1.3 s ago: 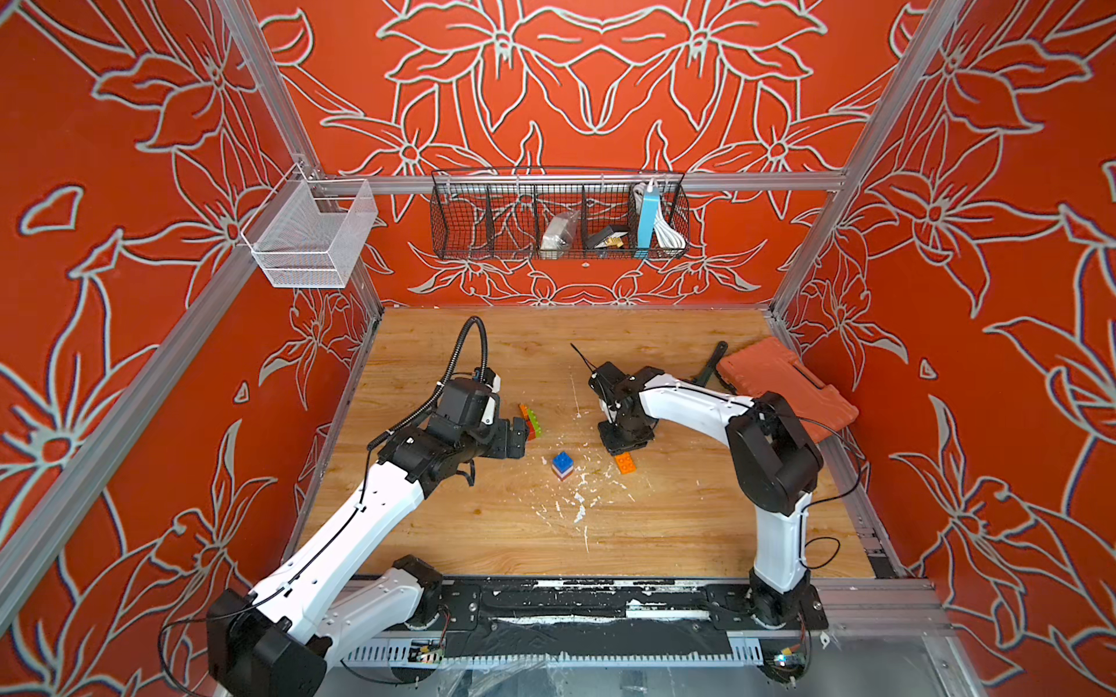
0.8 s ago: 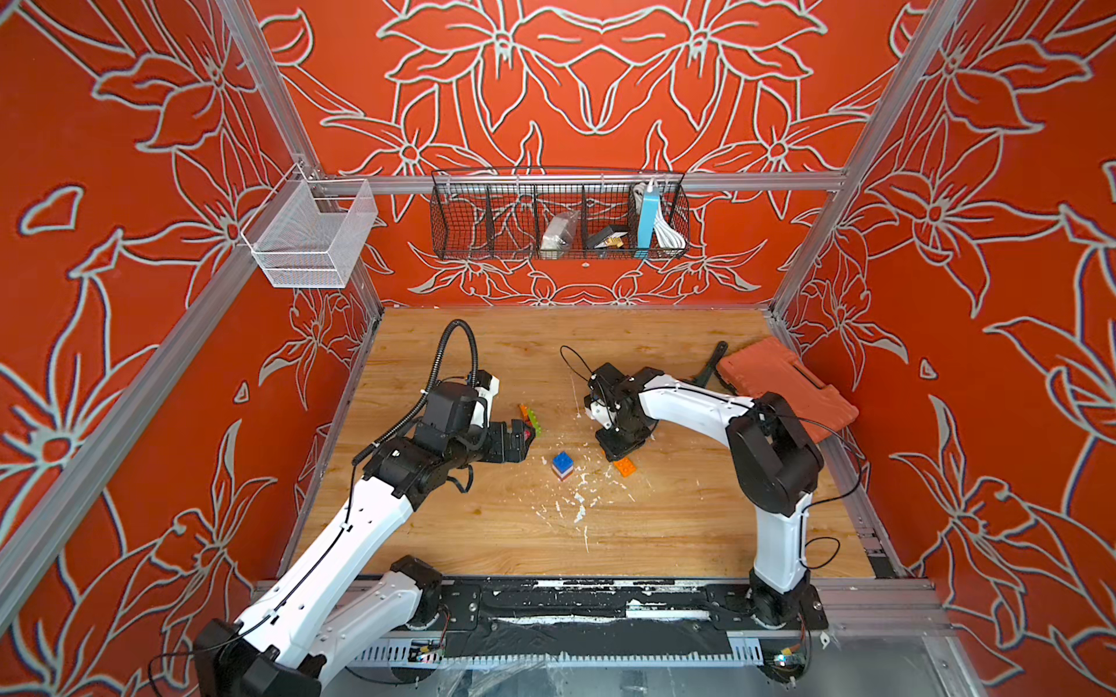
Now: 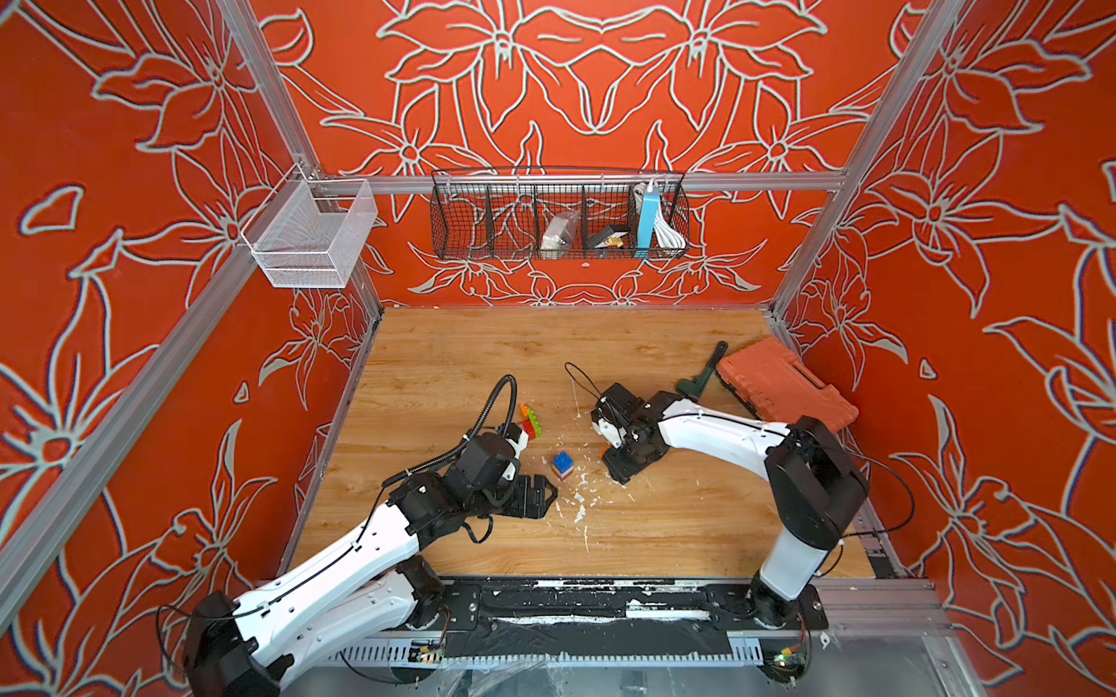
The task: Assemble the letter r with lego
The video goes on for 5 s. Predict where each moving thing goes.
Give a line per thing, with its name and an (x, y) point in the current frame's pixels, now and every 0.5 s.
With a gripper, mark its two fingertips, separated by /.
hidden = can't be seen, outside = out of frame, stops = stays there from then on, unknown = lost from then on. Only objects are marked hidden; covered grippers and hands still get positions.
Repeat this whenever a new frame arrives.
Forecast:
orange lego brick: hidden hidden (614, 457) (588, 432) hidden hidden hidden hidden (561, 460) (561, 460) hidden
robot's left gripper: (519, 489)/(555, 492) (523, 488)/(559, 491) (522, 490)/(558, 492) (511, 480)/(539, 469) (506, 475)/(525, 456) (500, 479)/(515, 456) stops
robot's right gripper: (614, 476)/(633, 462) (617, 477)/(632, 466) (620, 476)/(631, 468) (604, 450)/(615, 443) (565, 454)/(576, 446) (561, 458)/(572, 449) (559, 459)/(570, 450) (560, 463)/(571, 454) stops

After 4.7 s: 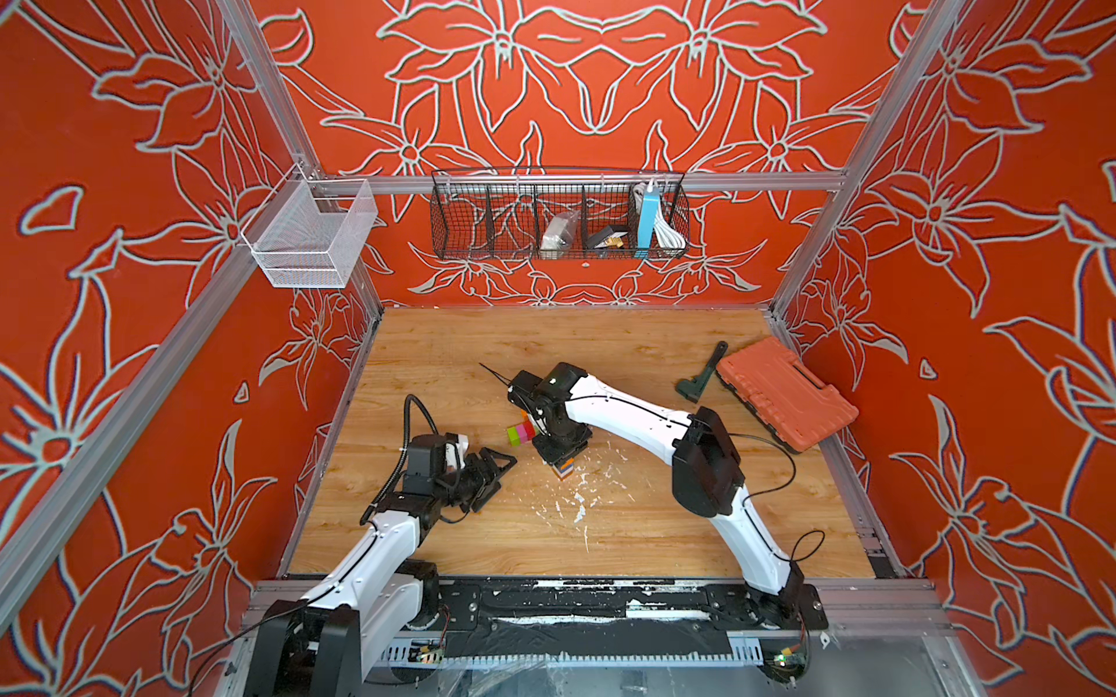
orange lego brick: (561, 460) hidden (549, 443) (544, 454) (539, 465) (547, 470) stops
blue, white and red lego stack: (561, 464) (561, 464) (558, 462) (547, 475) (535, 488) stops
robot's left gripper: (500, 484)/(515, 461) (498, 483)/(514, 459) (474, 448)/(504, 424) (480, 457)/(515, 437) (484, 474)/(518, 453) (472, 449)/(507, 431) (441, 406)/(483, 402) (436, 409)/(480, 404) (432, 418)/(475, 415) stops
robot's right gripper: (557, 467)/(569, 459) (560, 471)/(571, 463) (559, 459)/(571, 453) (541, 469)/(550, 470) (543, 481)/(556, 482) (567, 465)/(589, 459) (632, 409)/(676, 395) (693, 397)/(741, 392) (712, 402)/(757, 401) (711, 396)/(755, 395) (711, 416)/(754, 415)

